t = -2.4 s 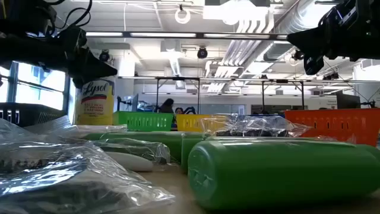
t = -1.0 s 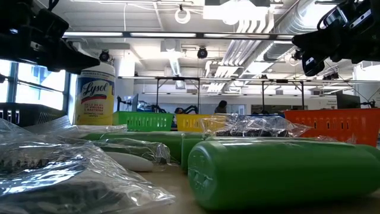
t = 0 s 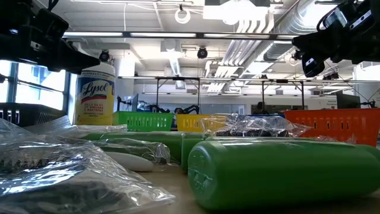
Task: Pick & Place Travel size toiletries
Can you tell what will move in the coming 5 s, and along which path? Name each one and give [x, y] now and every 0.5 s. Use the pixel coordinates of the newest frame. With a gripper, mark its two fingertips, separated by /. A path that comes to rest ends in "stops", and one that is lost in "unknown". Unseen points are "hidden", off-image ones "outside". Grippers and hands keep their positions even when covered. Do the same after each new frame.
robot's left gripper: [99, 64]/[99, 64] [99, 62]/[99, 62] [100, 55]/[100, 55] [99, 52]/[99, 52] [110, 29]/[109, 27] [143, 28]/[137, 18] [164, 40]/[155, 28] [157, 78]/[151, 65] [150, 115]/[142, 108] [139, 145]/[123, 145] [140, 153]/[130, 155]
robot's right gripper: [292, 43]/[292, 43] [290, 41]/[290, 41] [290, 39]/[290, 39] [290, 40]/[289, 40] [287, 51]/[287, 51] [285, 50]/[285, 50] [283, 54]/[283, 54] stops

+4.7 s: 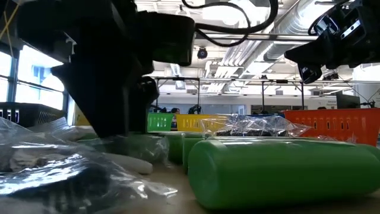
small green bottle: [132, 149] [135, 143] [137, 105] [127, 23] [111, 11] [121, 15] [166, 10] [201, 33] [199, 64] [198, 95] [197, 115]
robot's left gripper: [144, 150]/[130, 151] [142, 152]/[132, 153] [163, 98]/[153, 95] outside [118, 17]/[111, 7] [131, 14]/[130, 6] [173, 10]/[173, 10] [211, 44]/[205, 48] [208, 87]/[198, 90] [207, 106]/[197, 109] [198, 118]/[187, 120]
robot's right gripper: [285, 55]/[285, 55] [285, 55]/[284, 55] [285, 56]/[285, 56] [286, 55]/[286, 55] [286, 57]/[286, 57] [286, 58]/[286, 58] [287, 64]/[287, 64] [291, 68]/[291, 68] stops

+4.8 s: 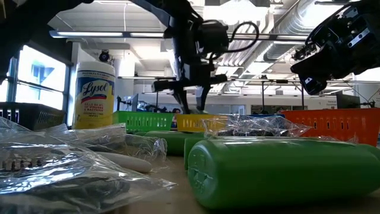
robot's left gripper: [200, 116]/[190, 118] [200, 117]/[188, 120] [204, 110]/[188, 114] [159, 33]/[158, 32] outside [120, 35]/[120, 35] [103, 52]/[103, 52] [105, 62]/[105, 62] [106, 64]/[106, 64] [108, 57]/[108, 57] [108, 57]/[108, 57]
robot's right gripper: [291, 69]/[291, 69] [291, 69]/[291, 69] [291, 69]/[291, 69] [291, 64]/[291, 65] [293, 55]/[293, 55] [291, 53]/[291, 53] [292, 52]/[292, 52] [293, 52]/[292, 52] [287, 41]/[287, 41] [286, 36]/[286, 36] [267, 39]/[267, 40]

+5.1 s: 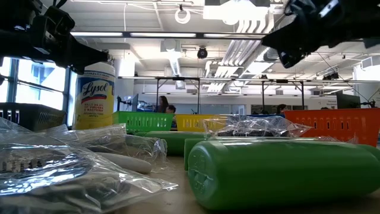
toothbrush in clear wrapper: hidden hidden hidden hidden hidden hidden [197, 71] [195, 21] hidden [303, 21] [273, 20]
round black brush in plastic bag: [254, 134] [254, 134] [254, 134] [253, 134] [253, 133] [254, 125] [256, 116] [249, 136] stops
robot's right gripper: [258, 44]/[258, 44] [207, 73]/[207, 74] [169, 103]/[178, 112] [178, 127]/[188, 132] [177, 143]/[187, 145] [173, 138]/[175, 138] [164, 71]/[166, 73] outside outside outside outside/[252, 4]

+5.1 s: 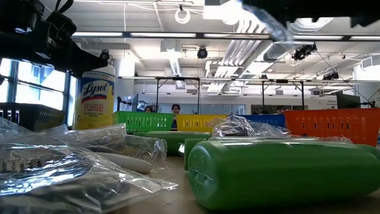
toothbrush in clear wrapper: [267, 20] [190, 43] [152, 77] [141, 104] [142, 105] [139, 101] [145, 104] [147, 105] [146, 108] stops
robot's left gripper: [107, 64]/[107, 64] [105, 48]/[105, 48] [101, 41]/[101, 41] [101, 45]/[101, 45] [101, 46]/[101, 46] [100, 47]/[100, 47] [100, 48]/[100, 48] stops
robot's right gripper: [239, 4]/[238, 7] [166, 35]/[167, 38] [124, 75]/[126, 78] [129, 98]/[131, 100] [130, 100]/[133, 101] [121, 90]/[123, 92] [126, 97]/[128, 98] [125, 98]/[128, 99] [121, 93]/[127, 96] [125, 92]/[131, 96] [134, 91]/[142, 97]

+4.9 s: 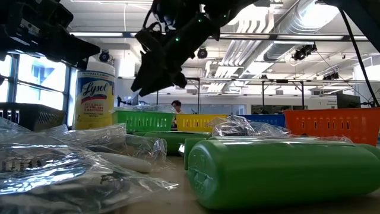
toothbrush in clear wrapper: [145, 109] [145, 109] [143, 103] [142, 96] [141, 90] [150, 100] [159, 109] [162, 114] stops
robot's left gripper: [100, 50]/[100, 50] [100, 50]/[100, 50] [100, 50]/[100, 50] [100, 50]/[100, 50] [100, 50]/[100, 50] [100, 49]/[100, 49] [100, 50]/[100, 50] [100, 50]/[100, 50] [98, 57]/[98, 57] [100, 56]/[100, 56] [103, 59]/[103, 59]
robot's right gripper: [134, 90]/[141, 95] [129, 102]/[141, 108] [129, 111]/[138, 114] [134, 113]/[135, 114] [136, 92]/[137, 92] [151, 119]/[153, 119] [141, 118]/[146, 118] [135, 87]/[143, 90] outside outside [268, 4]/[267, 5]

